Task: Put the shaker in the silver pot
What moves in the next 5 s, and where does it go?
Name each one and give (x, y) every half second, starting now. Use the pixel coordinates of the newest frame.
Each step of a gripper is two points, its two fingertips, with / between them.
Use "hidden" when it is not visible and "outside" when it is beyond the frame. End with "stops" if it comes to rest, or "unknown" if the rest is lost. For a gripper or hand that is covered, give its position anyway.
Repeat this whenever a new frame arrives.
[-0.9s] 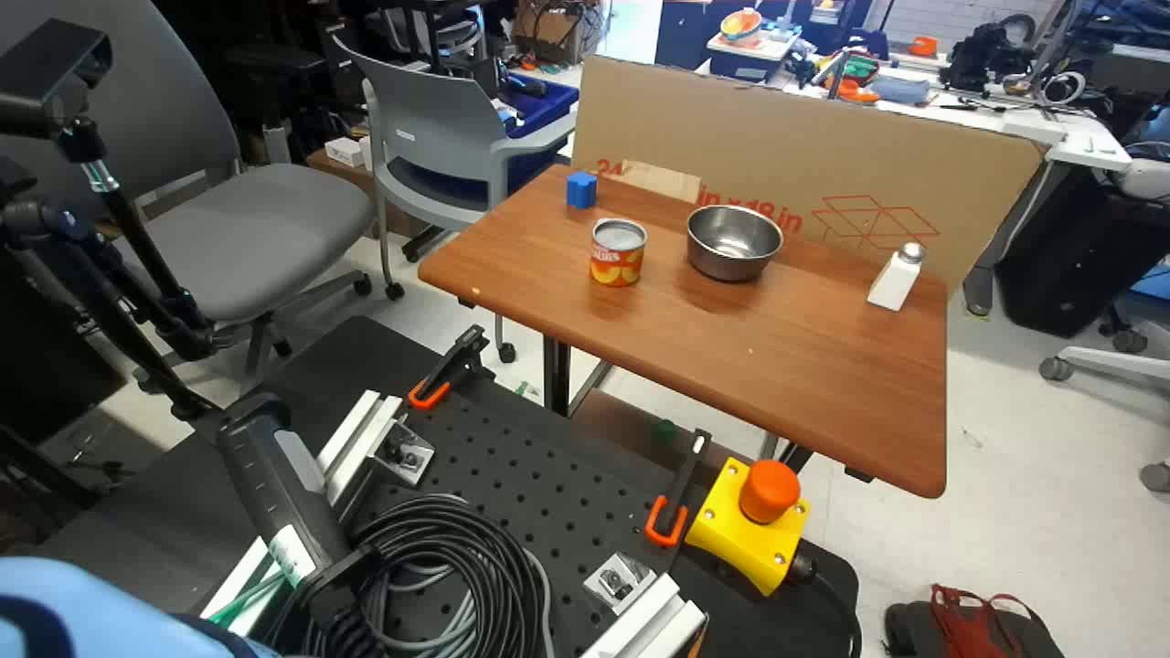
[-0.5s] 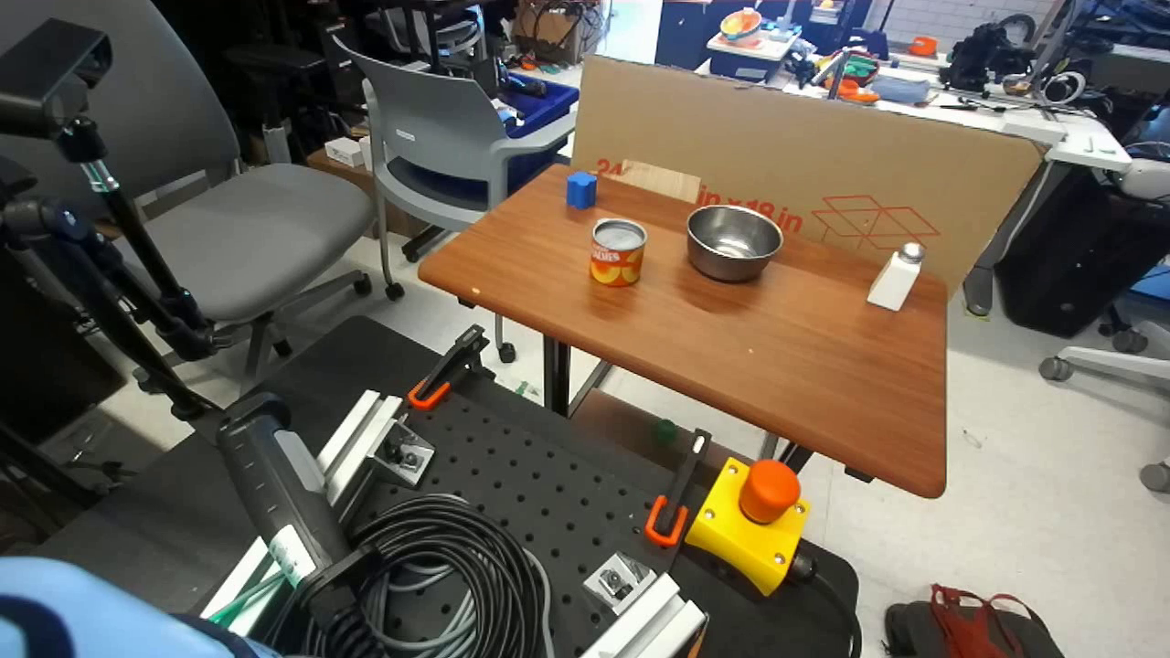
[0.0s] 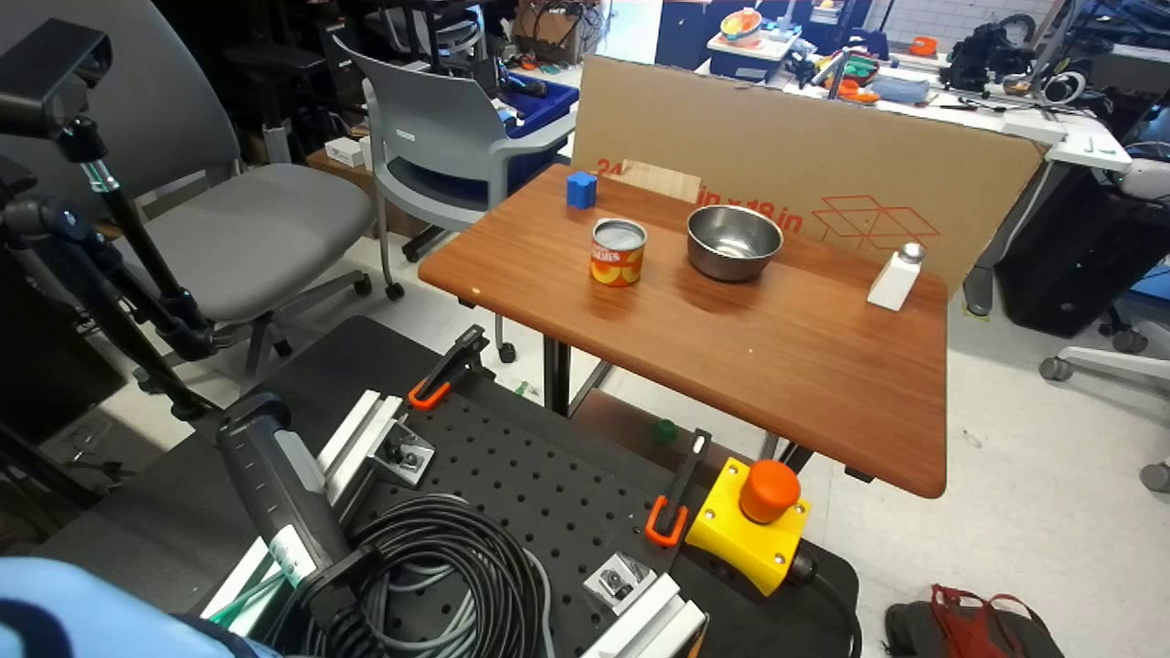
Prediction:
white salt shaker with silver cap: (896, 278) (896, 278) (896, 278) (896, 278) (896, 278) (897, 262) (899, 241) (896, 217) (825, 162) (761, 183) (743, 212)
gripper: outside (1075, 40)/outside (983, 160)/(881, 126) (969, 206)/(879, 181) (990, 249)/(896, 228) (964, 270)/(877, 251) (913, 280)/(874, 271) (917, 218)/(886, 212) (834, 158)/(806, 152) (776, 185)/(749, 179) (758, 213)/(731, 206)

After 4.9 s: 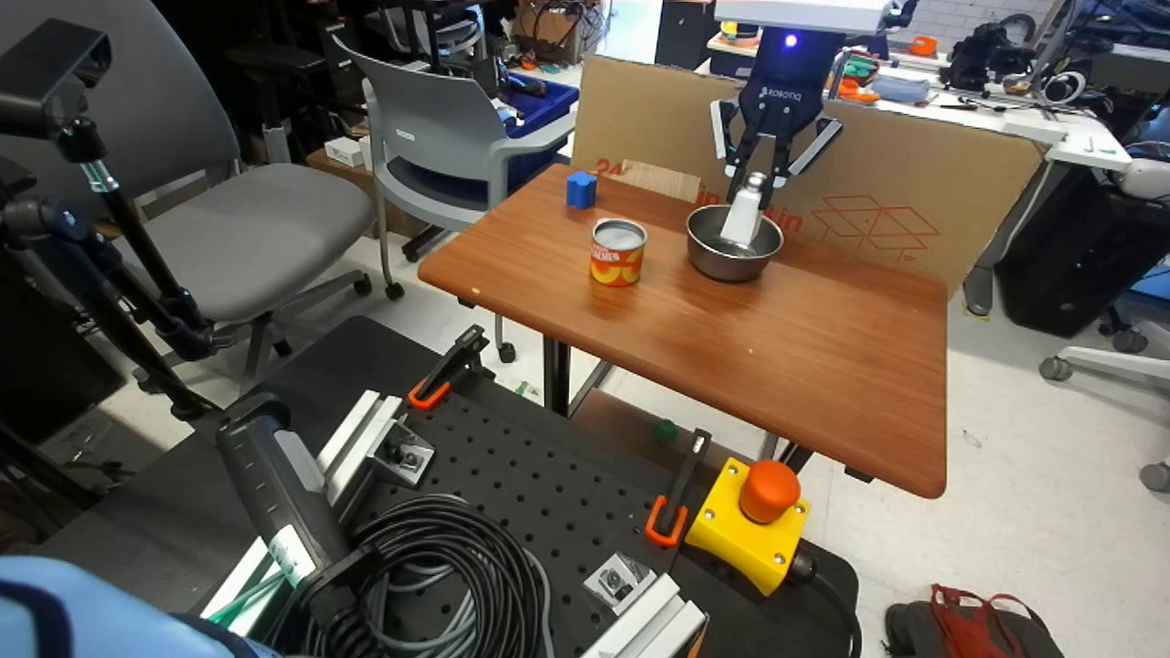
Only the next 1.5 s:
white salt shaker with silver cap: (744, 210) (737, 223) (737, 243) (737, 242)
gripper: (760, 211)/(734, 204) (751, 222)/(725, 216) (757, 240)/(712, 231) (801, 189)/(724, 175)

